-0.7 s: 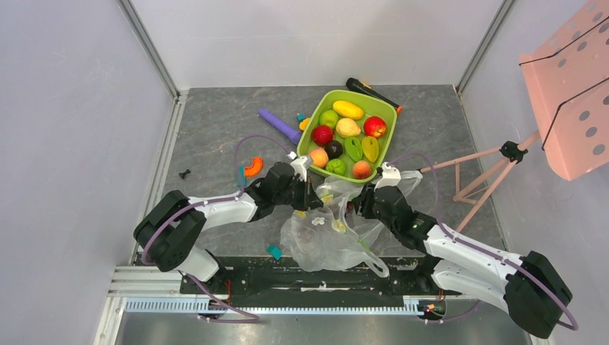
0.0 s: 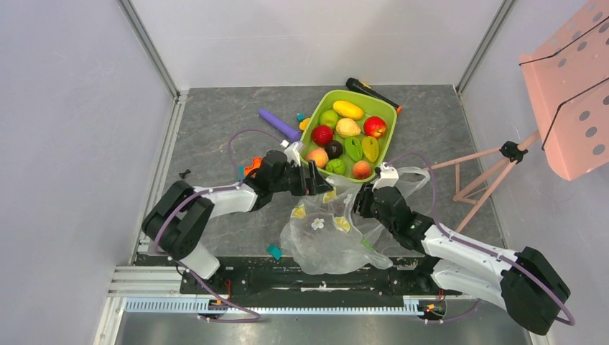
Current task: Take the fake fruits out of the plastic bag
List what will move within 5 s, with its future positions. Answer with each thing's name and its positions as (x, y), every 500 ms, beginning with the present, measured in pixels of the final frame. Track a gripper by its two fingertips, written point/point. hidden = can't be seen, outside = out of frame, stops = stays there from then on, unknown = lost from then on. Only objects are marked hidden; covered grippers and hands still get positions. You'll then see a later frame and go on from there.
translucent plastic bag with lemon and flower print: (337, 229) (337, 228) (337, 228) (339, 228) (340, 228) (342, 228) (343, 230) (337, 232) (335, 231) (331, 240) (329, 246)
bunch of dark red grapes: hidden hidden hidden hidden hidden hidden (365, 210) (368, 198) (360, 162) (352, 146) (347, 139)
robot's left gripper: (316, 189)/(332, 188) (331, 190)/(341, 188) (343, 190)/(343, 190) (346, 195)/(346, 195) (347, 196)/(347, 196) (347, 197)/(347, 197) (344, 197)/(344, 197) (336, 197)/(336, 197) (328, 198)/(328, 198) (324, 212)/(324, 212) (323, 213)/(323, 213)
robot's right gripper: (351, 198)/(359, 198) (350, 199)/(361, 199) (356, 198)/(370, 199) (352, 197)/(366, 197) (351, 196)/(361, 196) (358, 193)/(358, 193) (370, 191)/(370, 191) (368, 176)/(368, 176) (358, 126)/(358, 126) (345, 104)/(345, 104) (352, 111)/(353, 111)

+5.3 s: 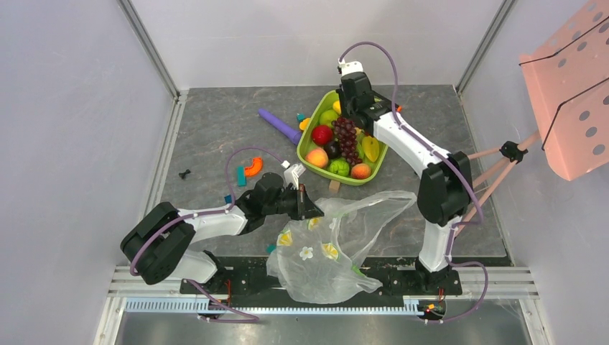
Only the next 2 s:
translucent plastic bag with lemon and flower print: (329, 246) (331, 241) (326, 208) (281, 181) (267, 185)
robot's left gripper: (323, 213)/(323, 213) (327, 205)/(327, 205) (324, 172)/(324, 172) (274, 144)/(274, 144) (236, 154)/(260, 146)
robot's right gripper: (349, 106)/(351, 105) (343, 113)/(363, 109) (381, 121)/(409, 119) (384, 144)/(410, 144) (385, 153)/(411, 153)

